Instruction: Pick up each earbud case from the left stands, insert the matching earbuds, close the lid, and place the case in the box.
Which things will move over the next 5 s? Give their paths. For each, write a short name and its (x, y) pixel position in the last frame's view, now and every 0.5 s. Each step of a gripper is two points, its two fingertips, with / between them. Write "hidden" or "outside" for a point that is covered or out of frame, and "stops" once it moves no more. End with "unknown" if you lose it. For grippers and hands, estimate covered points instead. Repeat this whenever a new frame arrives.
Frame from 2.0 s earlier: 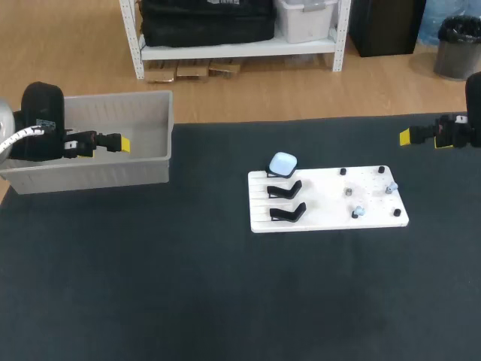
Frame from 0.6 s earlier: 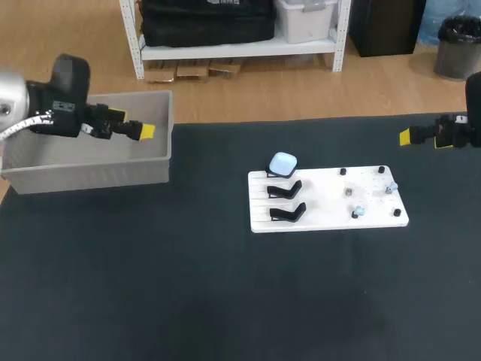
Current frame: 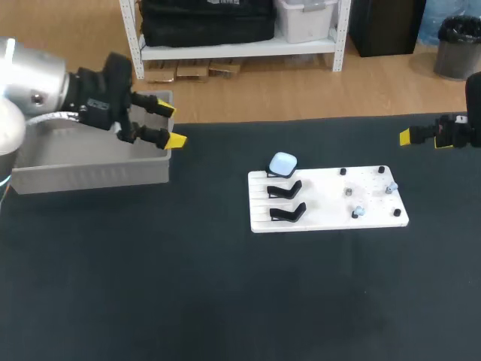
light blue earbud case: (283, 164) (283, 164) (283, 164) (283, 164) (283, 164) (283, 164) (283, 164) (283, 164) (283, 162) (284, 145) (285, 140)
robot's left gripper: (174, 113)/(183, 140) (210, 122)/(213, 150) (239, 136)/(240, 163) (257, 146)/(257, 172) (266, 151)/(266, 175) (272, 159)/(271, 171) (277, 160)/(277, 171) (281, 161)/(281, 171) (282, 164)/(282, 170) (283, 145)/(283, 152) (286, 139)/(286, 147)

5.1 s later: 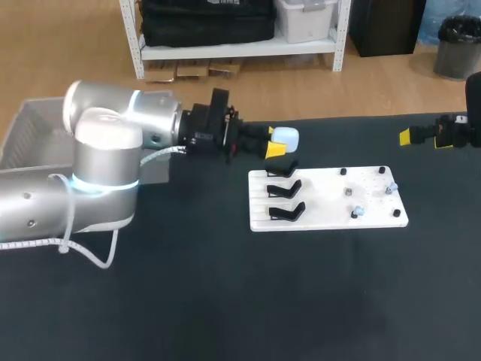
light blue earbud case: (285, 140) (283, 141) (277, 144) (282, 151) (285, 154) stops
robot's left gripper: (285, 140)/(285, 148) (284, 142)/(285, 149) (278, 144)/(279, 152) (283, 151)/(283, 159) (286, 154)/(286, 162) (287, 156)/(287, 163) stops
robot's right gripper: (403, 143)/(436, 145) (403, 143)/(436, 145) (399, 145)/(431, 147) (362, 154)/(393, 152) (332, 163)/(364, 157) (310, 167)/(343, 163) (297, 167)/(330, 165) (294, 164)/(327, 163) (289, 164)/(323, 163) stops

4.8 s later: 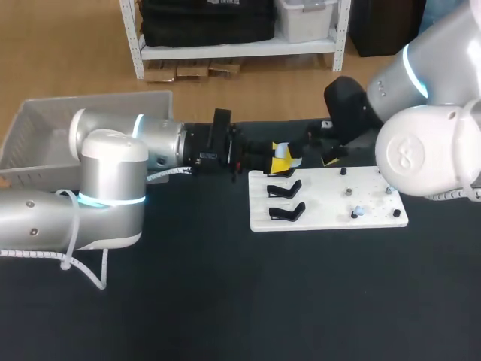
robot's right gripper: (289, 162)/(324, 163) (290, 157)/(325, 157) (290, 158)/(325, 159) (292, 162)/(327, 163) (293, 157)/(329, 158) (304, 142)/(339, 138) (348, 154)/(386, 144) (369, 171)/(406, 158) (381, 183)/(408, 174) (386, 191)/(406, 184) (386, 191)/(403, 186)

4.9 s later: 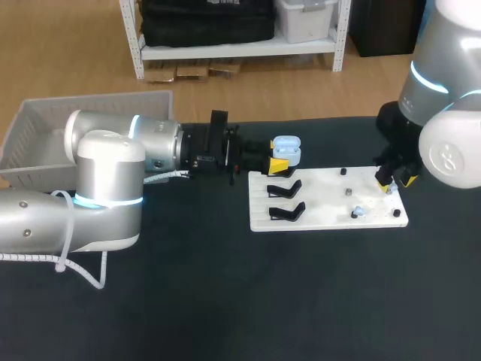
light blue earbud: (392, 187) (392, 187) (392, 187) hidden hidden hidden hidden hidden (304, 138) stops
robot's right gripper: (385, 191)/(403, 185) (388, 191)/(404, 186) (390, 192)/(403, 188) (390, 194)/(402, 190) (394, 193)/(400, 191) (394, 172)/(401, 170) (344, 140)/(352, 137) (309, 144)/(316, 141) (309, 142)/(317, 140) (304, 147)/(313, 147) (303, 144)/(311, 145)

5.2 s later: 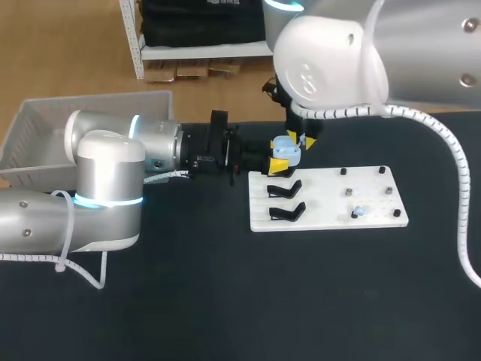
light blue earbud: (302, 140) (297, 139) (292, 140) (286, 141) (285, 142) (286, 144) (286, 146) (286, 149) stops
robot's right gripper: (302, 144)/(310, 147) (298, 144)/(303, 148) (296, 145)/(301, 149) (289, 145)/(294, 149) (288, 146)/(293, 150) (289, 149)/(293, 153) (290, 149)/(294, 153) (291, 151)/(295, 155) (285, 142)/(296, 153) (312, 135)/(330, 145) (337, 167)/(361, 175)

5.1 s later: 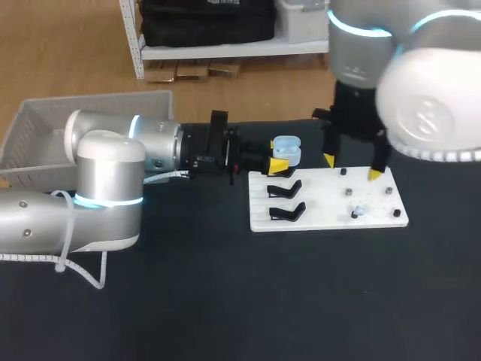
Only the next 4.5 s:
light blue earbud: (358, 211) (358, 211) (358, 211) (358, 211) (358, 211) (358, 211) (358, 211) (358, 211) (359, 211) (362, 200)
robot's right gripper: (339, 169)/(371, 180) (342, 176)/(394, 192) (351, 207)/(399, 213) (351, 214)/(380, 216) (351, 213)/(370, 215) (353, 213)/(368, 215) (354, 213)/(368, 215) (354, 213)/(368, 215) (357, 214)/(365, 215) (360, 204)/(368, 205)

